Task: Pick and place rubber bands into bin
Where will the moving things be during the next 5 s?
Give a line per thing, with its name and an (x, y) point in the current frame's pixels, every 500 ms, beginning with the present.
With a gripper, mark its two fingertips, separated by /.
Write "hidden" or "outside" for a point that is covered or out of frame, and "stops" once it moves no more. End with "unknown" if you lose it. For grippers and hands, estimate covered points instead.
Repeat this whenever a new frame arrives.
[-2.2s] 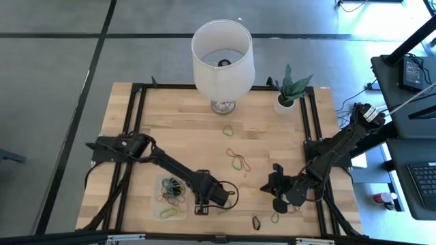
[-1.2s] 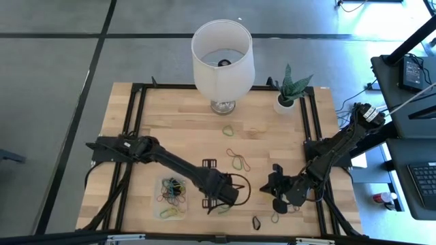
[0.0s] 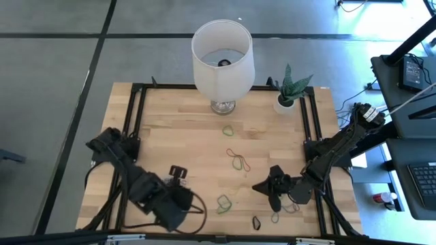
robot's left gripper: (183, 196)/(183, 196) (168, 189)/(168, 189) (169, 194)/(169, 194) (169, 190)/(168, 195) (170, 174)/(170, 180) (177, 157)/(178, 162) (179, 151)/(181, 156) (179, 151)/(181, 156) (179, 157)/(179, 159) (168, 159)/(168, 159) (161, 157)/(161, 157)
robot's right gripper: (253, 189)/(253, 188) (251, 185)/(251, 185) (248, 181)/(248, 181) (248, 180)/(248, 180) (253, 186)/(253, 186) (265, 184)/(265, 184) (265, 188)/(265, 182) (264, 190)/(264, 184) (263, 189)/(263, 189) (240, 179)/(240, 179) (184, 173)/(184, 173)

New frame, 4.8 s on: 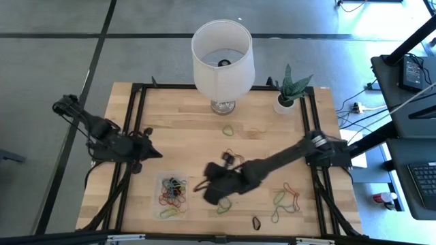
robot's left gripper: (163, 157)/(163, 157) (161, 157)/(161, 157) (161, 157)/(161, 157) (162, 158)/(162, 158) (182, 167)/(182, 167) (198, 154)/(198, 154) (214, 145)/(214, 145) (228, 145)/(228, 147) (234, 146)/(233, 151) (228, 153)/(228, 154) (227, 143)/(227, 143)
robot's right gripper: (207, 175)/(207, 175) (171, 179)/(171, 179) (172, 182)/(173, 179) (174, 183)/(175, 177) (185, 184)/(186, 183) (208, 179)/(208, 179) (245, 167)/(245, 167) (268, 159)/(268, 158) stops

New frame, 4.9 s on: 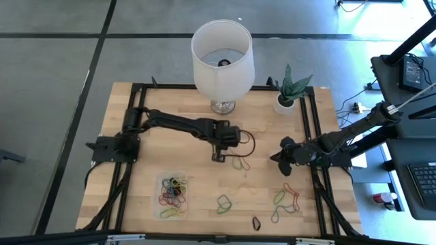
robot's left gripper: (227, 145)/(227, 145) (229, 141)/(229, 141) (237, 145)/(237, 151) (234, 157)/(234, 159) (232, 159)/(232, 159) (232, 163)/(232, 163) (233, 160)/(233, 160) (232, 165)/(233, 169) (229, 172)/(229, 173) (224, 169)/(224, 169) (185, 174)/(185, 174)

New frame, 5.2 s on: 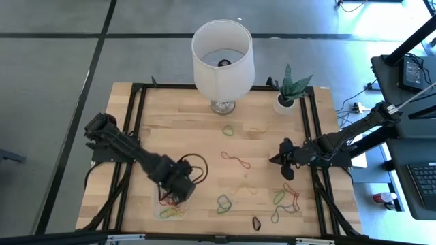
long red rubber band: (292, 196) (292, 196) (292, 196) (292, 196) (292, 196) hidden hidden hidden hidden (181, 195) (172, 199)
robot's left gripper: (175, 182)/(175, 182) (174, 202)/(174, 202) (166, 201)/(167, 206) (173, 187)/(174, 193) (191, 164)/(191, 170) (204, 174)/(203, 178) (197, 176)/(196, 179) (182, 159)/(181, 161) (176, 153)/(175, 155) stops
robot's right gripper: (269, 161)/(269, 161) (267, 161)/(267, 160) (265, 157)/(265, 157) (271, 159)/(271, 159) (290, 180)/(292, 179) (292, 194)/(300, 190) (295, 200)/(299, 198) (296, 193)/(296, 193) (241, 181)/(241, 181) (179, 184)/(179, 184) (173, 195)/(173, 193)

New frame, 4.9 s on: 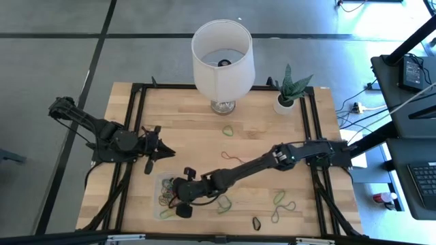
robot's left gripper: (176, 154)/(175, 155) (176, 154)/(175, 155) (176, 155)/(175, 156) (176, 155)/(176, 156) (194, 152)/(194, 153) (227, 136)/(228, 142) (229, 129)/(231, 137) (225, 137)/(226, 137) (217, 146)/(217, 146) (192, 178)/(192, 178) (173, 191)/(173, 191)
robot's right gripper: (173, 194)/(173, 194) (175, 197)/(177, 189) (185, 187)/(186, 181) (209, 192)/(209, 192) (243, 175)/(243, 174) (261, 167)/(261, 167) (265, 169)/(265, 169) (267, 169)/(267, 169) (266, 169)/(266, 168) (265, 165)/(265, 165) (263, 164)/(263, 164)

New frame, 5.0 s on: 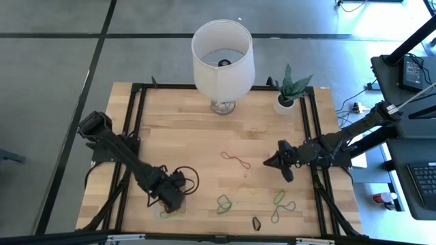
yellow rubber band: (258, 130) (258, 130) (258, 130) (258, 130) (258, 130) (258, 130) (256, 132) hidden (175, 189) (174, 191) (172, 193)
robot's left gripper: (173, 191)/(173, 191) (168, 194)/(169, 197) (173, 184)/(176, 190) (200, 162)/(201, 165) (224, 162)/(224, 162) (223, 158)/(223, 158) (199, 153)/(199, 153) (177, 153)/(177, 153) (174, 155)/(174, 155) stops
robot's right gripper: (263, 164)/(263, 164) (263, 162)/(263, 161) (262, 162)/(262, 162) (262, 146)/(262, 146) (262, 138)/(264, 135) (262, 135)/(263, 130) (262, 137)/(262, 137) (230, 161)/(230, 161) (177, 180)/(177, 180) (174, 191)/(174, 191) (176, 201)/(177, 200)

